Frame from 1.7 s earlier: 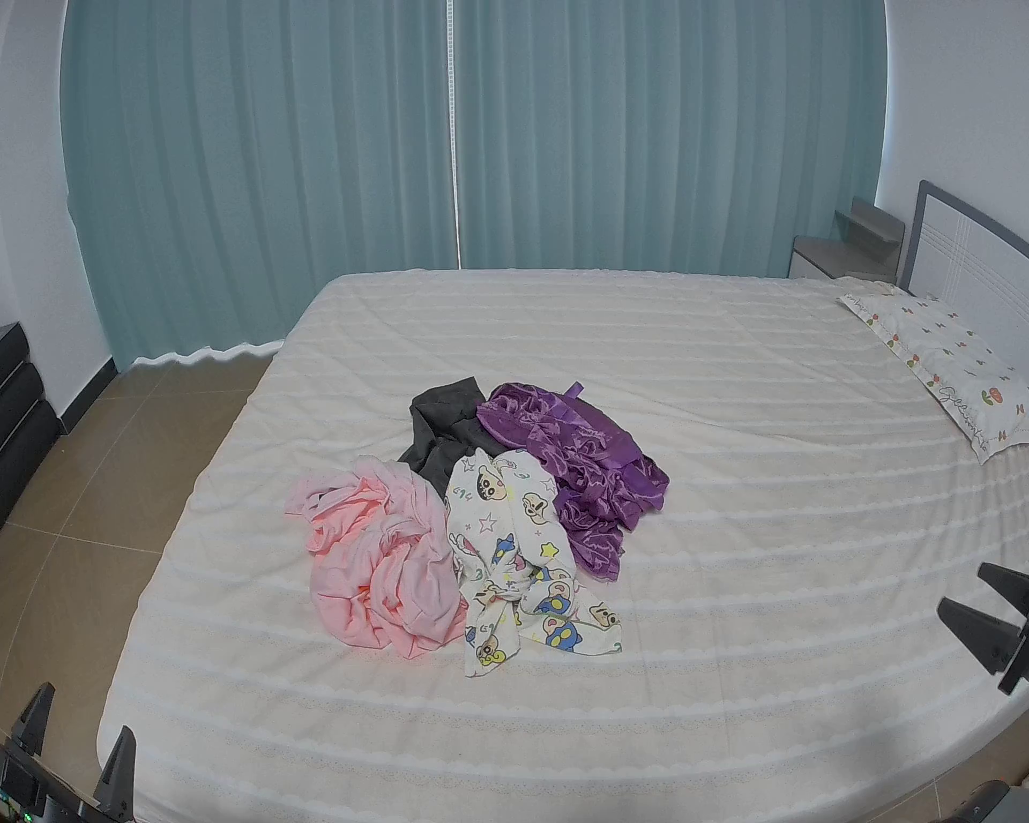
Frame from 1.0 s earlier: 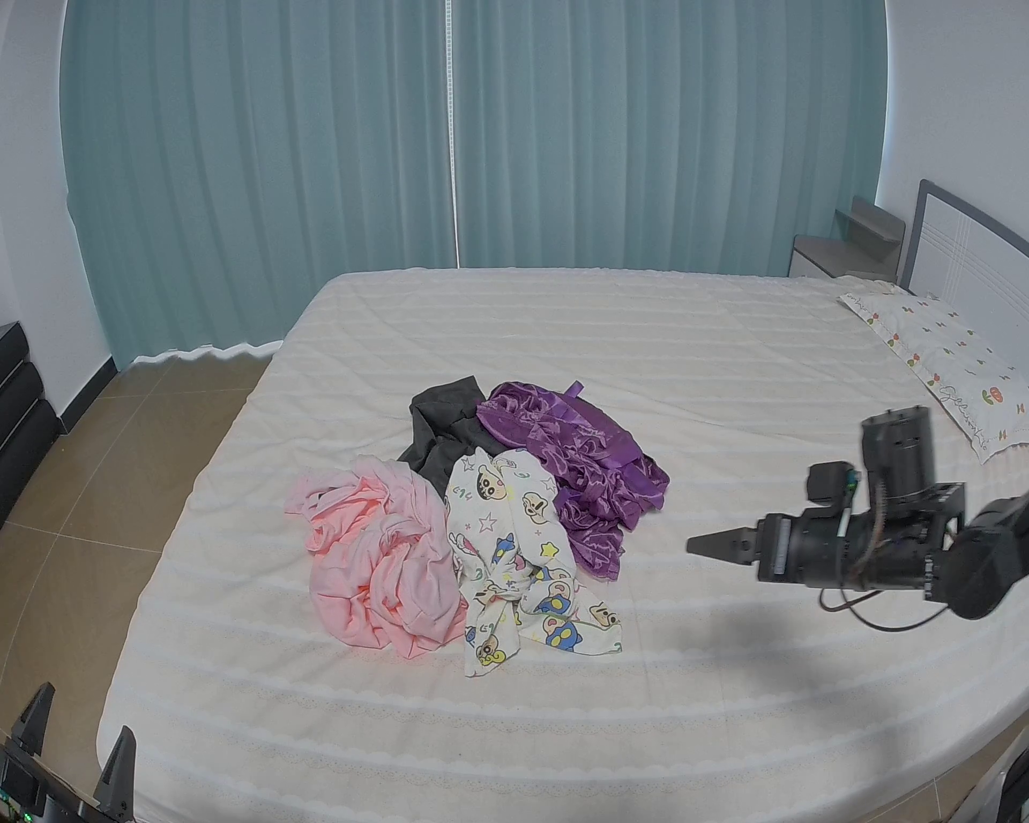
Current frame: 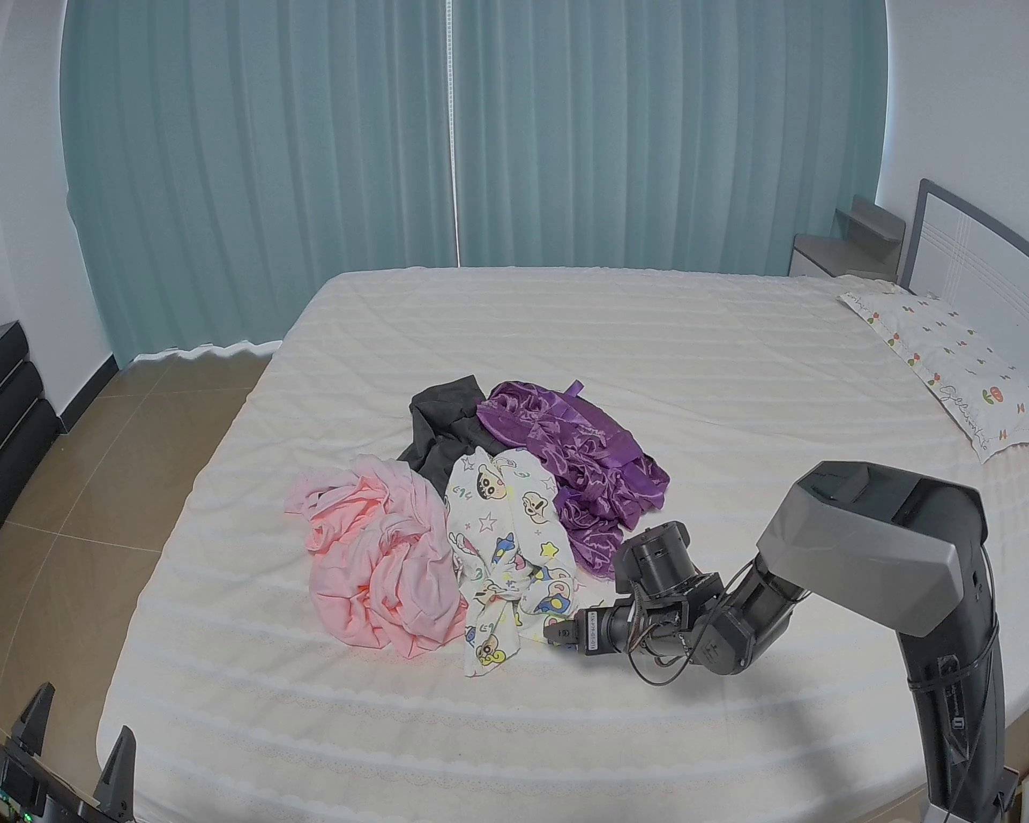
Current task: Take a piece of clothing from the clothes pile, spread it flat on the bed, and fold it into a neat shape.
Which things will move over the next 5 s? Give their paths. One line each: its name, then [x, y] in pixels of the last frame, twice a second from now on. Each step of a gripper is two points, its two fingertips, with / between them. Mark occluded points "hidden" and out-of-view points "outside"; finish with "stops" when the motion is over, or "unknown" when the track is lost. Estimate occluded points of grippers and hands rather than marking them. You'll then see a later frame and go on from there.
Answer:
white cartoon-print shirt: [518, 559] [518, 559] [519, 558] [528, 556] [561, 558] [612, 547] [644, 515] [640, 494] [641, 491] [641, 488] [649, 484]
robot's left gripper: [53, 687]/[126, 728] [53, 687]/[126, 728] [53, 687]/[127, 728] [52, 686]/[127, 729] [16, 646]/[83, 697] [98, 535]/[159, 622] [331, 551]/[408, 617] [479, 626]/[558, 673] [511, 653]/[591, 682] [513, 630]/[593, 650] [504, 631]/[586, 651]
robot's right gripper: [547, 629]/[613, 624] [579, 630]/[583, 629] [604, 638]/[608, 637] [647, 610]/[650, 609] [682, 524]/[685, 523] [701, 343]/[704, 344] [712, 229]/[715, 232] [704, 177]/[707, 181] [689, 183]/[692, 186] [687, 180]/[690, 184] [709, 155]/[712, 159]

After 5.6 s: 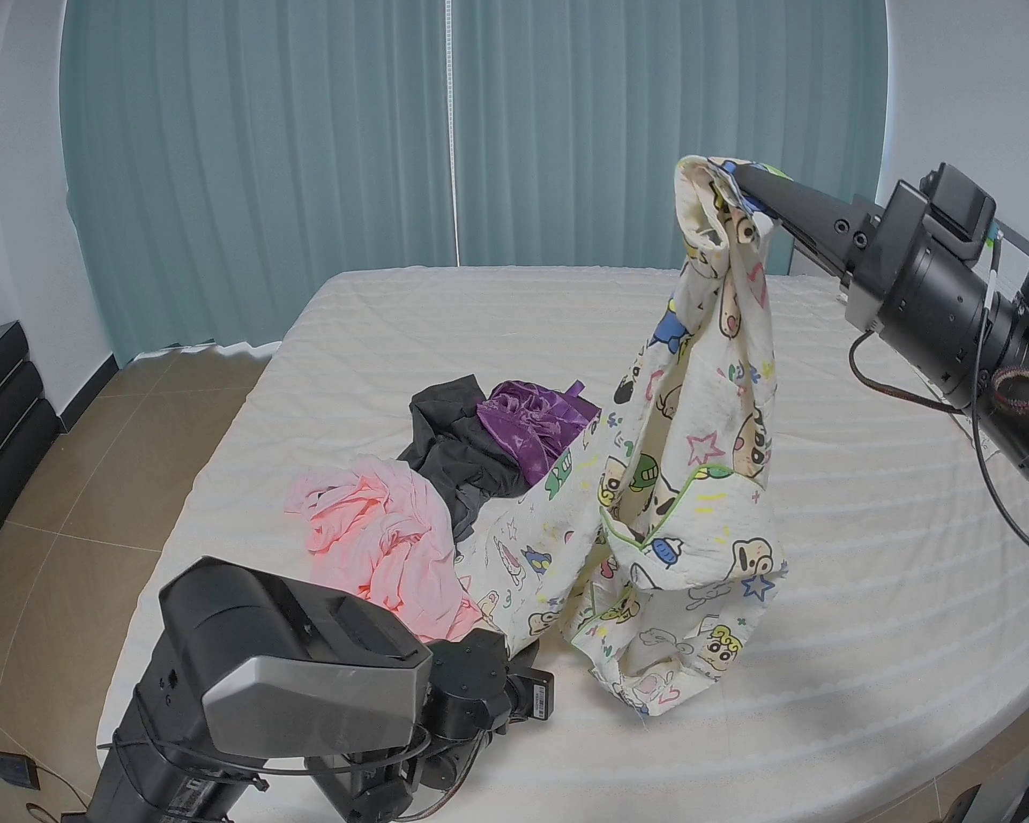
white cartoon-print shirt: [662, 490] [659, 519] [598, 416] [559, 396] [577, 505] [590, 551] [592, 542] [595, 528] [596, 511] stops
robot's left gripper: [523, 638]/[526, 639] [429, 537]/[433, 537] [289, 287]/[292, 285] [236, 215]/[240, 213] [308, 441]/[311, 440] [376, 444]/[380, 443] [410, 418]/[414, 417] [410, 421]/[414, 420] [422, 420]/[426, 418] [429, 421]/[432, 420] [449, 418]/[453, 417]
robot's right gripper: [746, 183]/[748, 187] [812, 275]/[815, 278] [856, 196]/[858, 199] [878, 147]/[881, 151] [819, 335]/[822, 337] [748, 370]/[752, 372] [700, 347]/[704, 349] [706, 334]/[709, 336] [711, 324]/[714, 326] [723, 327]/[727, 329] [749, 323]/[752, 325]

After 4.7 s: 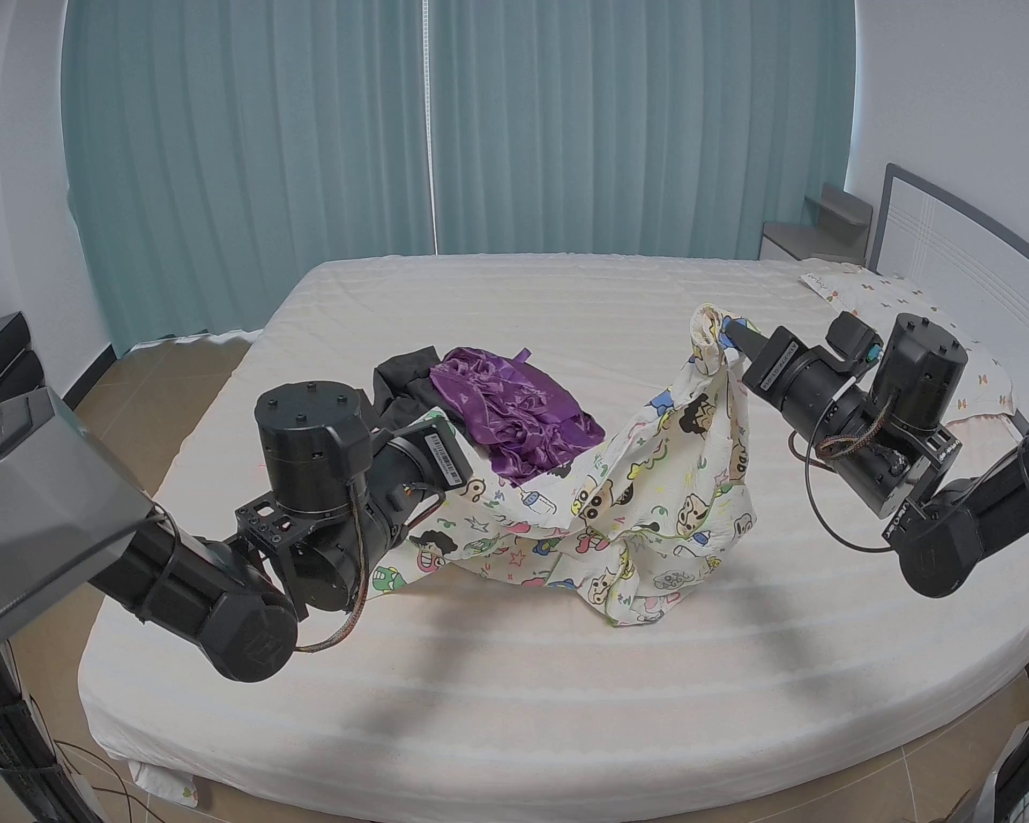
white cartoon-print shirt: [593, 510] [591, 511] [588, 512] [585, 513] [584, 518] [589, 521] [595, 522] [593, 537] [589, 554] [585, 572] [575, 593]
robot's left gripper: [436, 421]/[439, 420] [454, 419]/[458, 418] [461, 419]/[465, 418] [462, 418]/[466, 417] [451, 423]/[455, 422] [402, 424]/[406, 423] [280, 377]/[284, 376] [255, 483]/[259, 482] [347, 424]/[351, 423] [397, 401]/[400, 400] [413, 434]/[416, 433]
robot's right gripper: [737, 327]/[740, 330] [753, 321]/[756, 323] [765, 318]/[768, 321] [779, 312]/[781, 314] [779, 324]/[782, 326] [826, 330]/[828, 332] [944, 306]/[943, 308] [997, 301]/[996, 303] [882, 345]/[883, 347] [810, 334]/[812, 336] [767, 384]/[769, 385]

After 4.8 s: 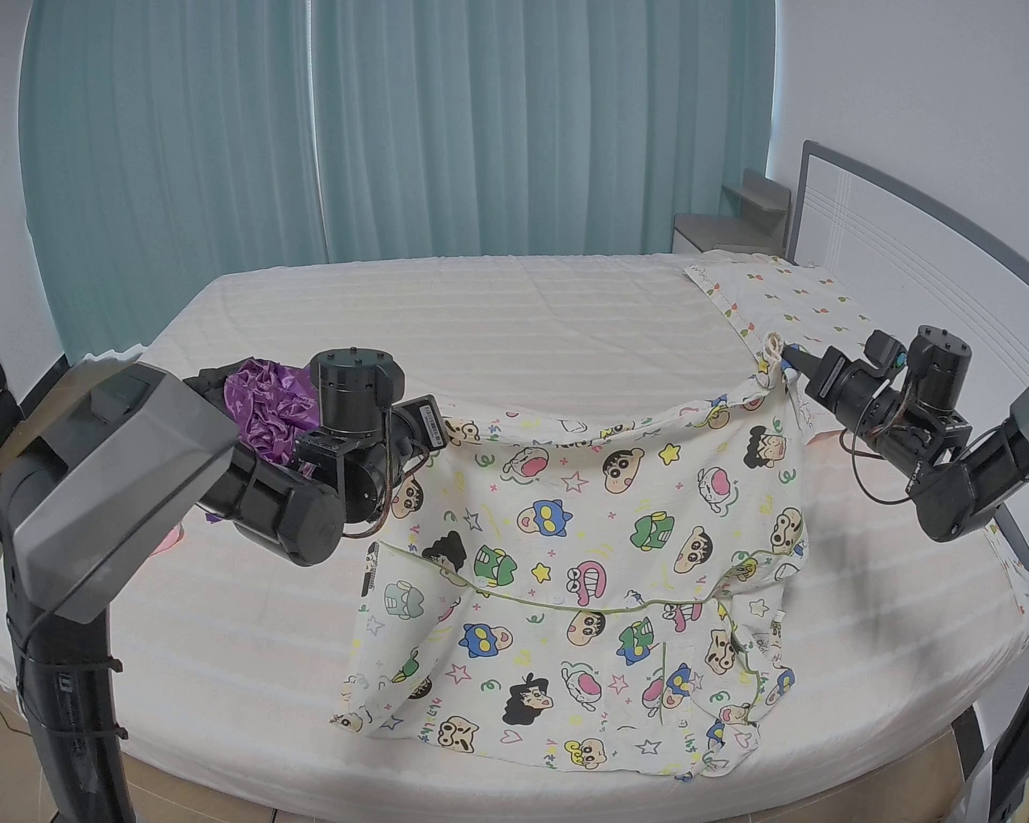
white cartoon-print shirt: [579, 584] [569, 608] [564, 627] stops
robot's left gripper: [408, 416]/[411, 415] [411, 452]/[414, 451] [356, 471]/[418, 450] [321, 475]/[379, 447] [308, 552]/[362, 510] [334, 590]/[380, 540] [341, 608]/[390, 561] [341, 613]/[391, 565] stops
robot's right gripper: [783, 359]/[786, 360] [750, 399]/[752, 401] [725, 381]/[759, 420] [752, 431]/[784, 472] [771, 536]/[807, 564] [758, 586]/[804, 595] [750, 587]/[804, 583] [722, 598]/[780, 587] [755, 594]/[758, 594] [793, 576]/[796, 575] [804, 571]/[806, 571]

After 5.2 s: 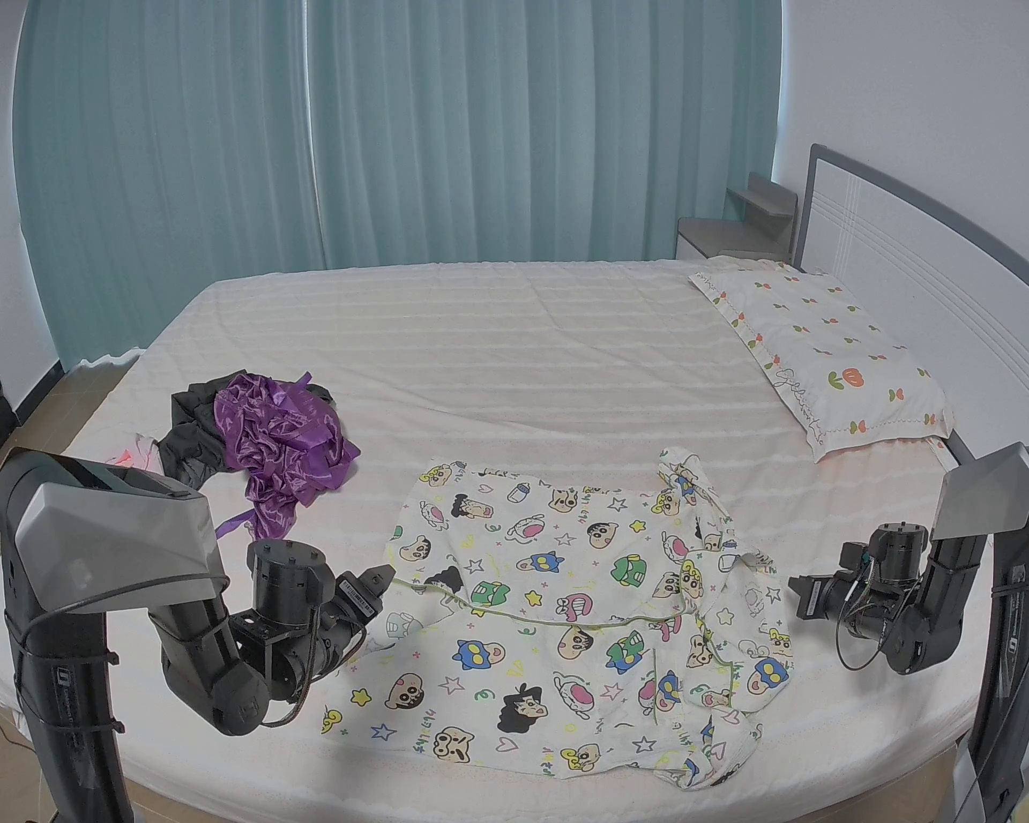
robot's left gripper: [337, 619]/[387, 572] [338, 618]/[389, 572] [338, 620]/[388, 573] [338, 620]/[388, 574] [338, 622]/[388, 575] [338, 624]/[388, 578] [348, 647]/[401, 605] [359, 660]/[415, 622] [390, 675]/[455, 647] [340, 665]/[401, 637] [325, 672]/[386, 644]
robot's right gripper: [784, 582]/[799, 582] [749, 597]/[798, 597] [745, 595]/[787, 603] [771, 586]/[773, 587] [822, 567]/[823, 568] [839, 568]/[841, 569] [820, 556]/[862, 570] [804, 558]/[848, 569] [798, 561]/[842, 571] stops

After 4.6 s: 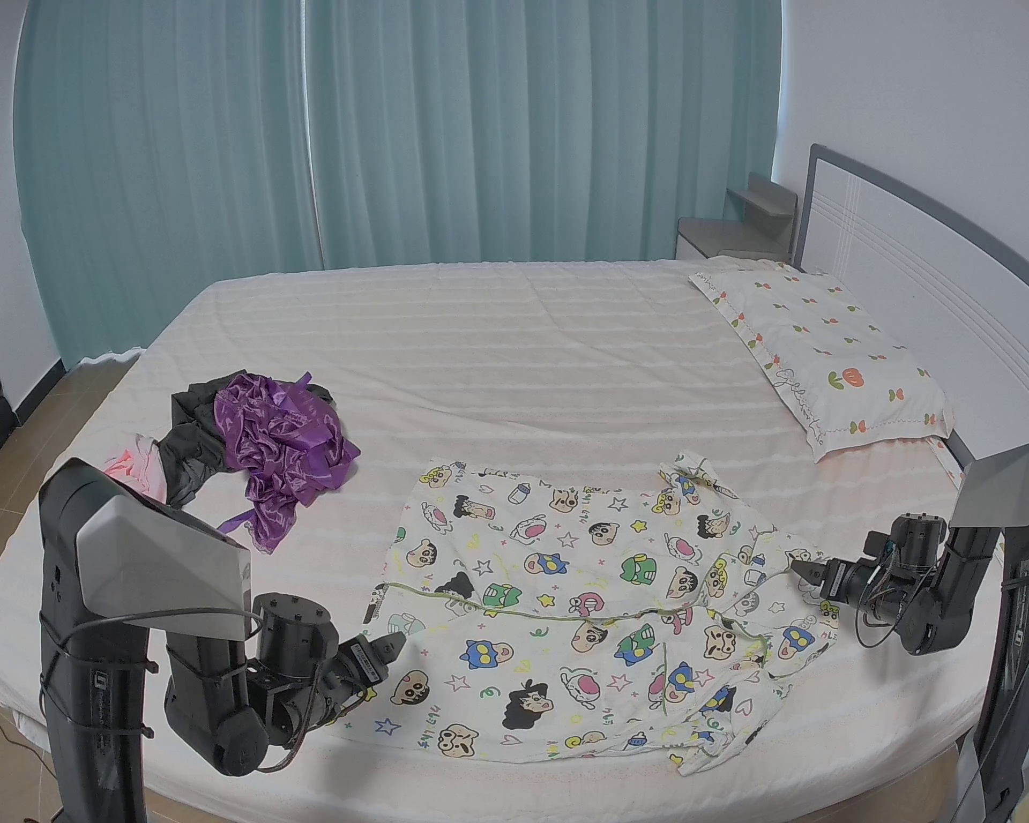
robot's left gripper: [333, 665]/[394, 637] [329, 676]/[390, 648] [343, 685]/[406, 660] [362, 665]/[424, 637] [388, 670]/[451, 646] [429, 684]/[502, 679] [459, 713]/[536, 720] [432, 677]/[507, 663] [400, 696]/[466, 670] [414, 694]/[476, 664] [418, 668]/[476, 634]
robot's right gripper: [795, 563]/[839, 573] [795, 564]/[839, 573] [792, 567]/[836, 576] [790, 568]/[834, 577] [788, 569]/[833, 577] [788, 570]/[832, 579] [785, 574]/[830, 582] stops

